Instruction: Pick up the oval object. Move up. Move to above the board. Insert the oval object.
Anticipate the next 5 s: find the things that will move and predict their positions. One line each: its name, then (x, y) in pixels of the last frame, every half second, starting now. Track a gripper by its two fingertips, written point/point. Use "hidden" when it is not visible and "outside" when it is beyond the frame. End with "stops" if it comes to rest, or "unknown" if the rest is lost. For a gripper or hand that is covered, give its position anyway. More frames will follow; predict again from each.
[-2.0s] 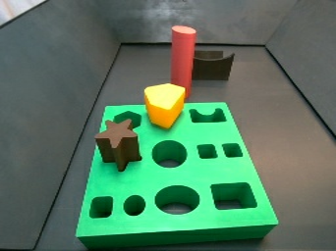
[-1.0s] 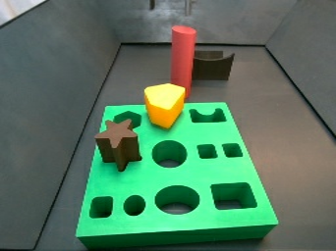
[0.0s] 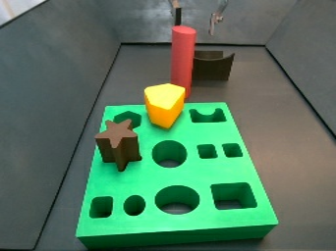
red oval peg: (183, 62) (183, 62) (183, 62) (182, 62) (181, 62) (180, 61) (179, 60) (180, 56) (183, 43) (180, 24) (176, 13)
gripper: (212, 34)/(180, 29) (210, 40)/(178, 34) (207, 49)/(177, 41) (200, 43)/(171, 34) (199, 49)/(170, 39) (198, 52)/(169, 42) (188, 47)/(176, 43) (190, 43)/(177, 39) (194, 29)/(180, 25) outside outside

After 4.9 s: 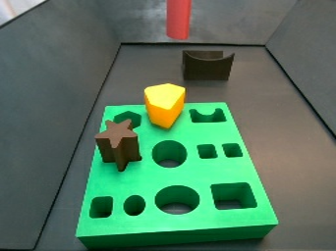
red oval peg: (178, 14) (168, 12) (155, 10) (152, 12) (161, 21) (157, 39) (147, 53) (146, 71) (154, 83) (166, 92) (182, 106)
gripper: outside outside outside outside outside outside outside (174, 26)/(118, 28) (180, 48)/(126, 50) (195, 65)/(144, 67) (210, 78)/(163, 80)

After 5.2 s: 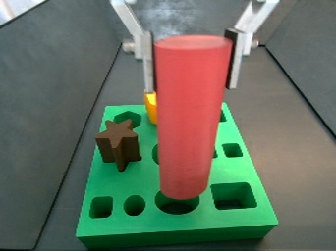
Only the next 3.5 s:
red oval peg: (189, 113) (189, 124) (188, 134) (186, 139) (183, 144) (163, 151) (165, 161) (167, 173)
green board with shaped holes: (174, 173) (174, 173) (174, 173) (174, 173) (174, 173) (164, 174) stops
brown star peg: (119, 145) (119, 145) (119, 145) (119, 145) (119, 145) (111, 143) stops
gripper: (214, 85)/(169, 87) (218, 99)/(175, 101) (212, 109)/(171, 110) (212, 118)/(173, 118) (204, 120)/(167, 120) (185, 131)/(147, 131) (186, 148)/(148, 148) (187, 170)/(151, 170)

